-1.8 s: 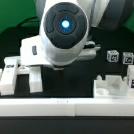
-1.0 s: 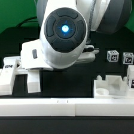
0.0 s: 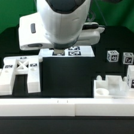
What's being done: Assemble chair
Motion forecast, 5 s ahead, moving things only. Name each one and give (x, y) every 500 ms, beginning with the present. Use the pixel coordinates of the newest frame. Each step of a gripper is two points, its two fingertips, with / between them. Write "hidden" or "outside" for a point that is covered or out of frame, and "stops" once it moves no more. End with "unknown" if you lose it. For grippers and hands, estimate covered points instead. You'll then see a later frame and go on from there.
white chair leg: (59, 49) (59, 47) (61, 41) (63, 48) (72, 54) (78, 59) (96, 63) (103, 66) (105, 68) (106, 71) (106, 73)
gripper: (54, 48)/(64, 47) (53, 46)/(64, 45) (54, 37)/(66, 37) (56, 40)/(69, 40) (66, 40)/(80, 41) (71, 43)/(85, 43) (85, 46)/(100, 46) (100, 51)/(115, 51) (99, 51)/(113, 52) (100, 55)/(114, 55) (101, 58)/(115, 58)

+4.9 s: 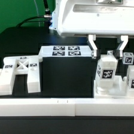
white chair leg: (106, 73) (106, 72) (107, 71) (106, 73) (105, 76) (105, 78) (104, 78) stops
gripper: (100, 57)/(114, 58) (102, 59)/(116, 59) (102, 54)/(116, 55) (100, 58)/(114, 58) (99, 63)/(113, 63) (100, 65)/(113, 65) (92, 65)/(121, 66) (91, 56)/(122, 57) (90, 56)/(120, 57) (90, 58)/(120, 58) (86, 60)/(116, 58)

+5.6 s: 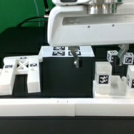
gripper: (83, 66)/(114, 65) (88, 72)/(118, 70) (96, 71)/(109, 71) (96, 71)/(110, 71) (96, 70)/(108, 73) (100, 70)/(108, 73) (104, 69)/(109, 74) (98, 68)/(117, 76) (93, 69)/(120, 74) (90, 71)/(121, 72) (94, 72)/(114, 72)

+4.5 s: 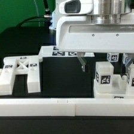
gripper: (90, 71)/(121, 72) (94, 72)/(114, 72) (97, 72)/(111, 72) (99, 71)/(111, 73) (101, 70)/(109, 74) (104, 70)/(108, 75) (98, 68)/(114, 77) (93, 69)/(119, 75) (91, 71)/(121, 74) (89, 72)/(120, 73) (97, 73)/(112, 73)

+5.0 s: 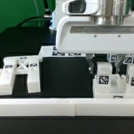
white chair leg: (104, 78) (103, 78) (104, 78) (105, 79) (105, 79) (105, 79) (105, 79) (105, 79) (102, 78) (99, 78) (98, 78)
white chair leg: (133, 79) (133, 79) (133, 79) (133, 79) (133, 79) (133, 79) (133, 79) (133, 79) (132, 79) (130, 80) (131, 80)
gripper: (97, 73)/(112, 73) (97, 72)/(111, 74) (99, 71)/(109, 75) (102, 71)/(108, 75) (98, 69)/(112, 77) (93, 70)/(117, 77) (90, 71)/(120, 75) (89, 73)/(119, 73) (95, 73)/(109, 73) (92, 73)/(106, 73) (93, 72)/(106, 75)

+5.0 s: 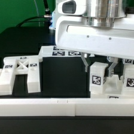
white chair leg: (98, 78) (101, 78) (104, 78) (104, 78) (104, 78) (104, 78) (104, 78) (102, 77) (97, 77) (96, 77) (97, 78)
white chair leg: (131, 80) (132, 80) (133, 79) (133, 79) (133, 79) (133, 79) (133, 79) (132, 80) (128, 81) (127, 81) (129, 81)
gripper: (93, 72)/(106, 75) (98, 72)/(108, 76) (100, 71)/(108, 76) (92, 70)/(118, 77) (90, 71)/(120, 75) (90, 73)/(119, 73) (97, 73)/(112, 73) (97, 72)/(111, 73) (92, 72)/(105, 74) (86, 70)/(105, 74) (86, 60)/(115, 64)

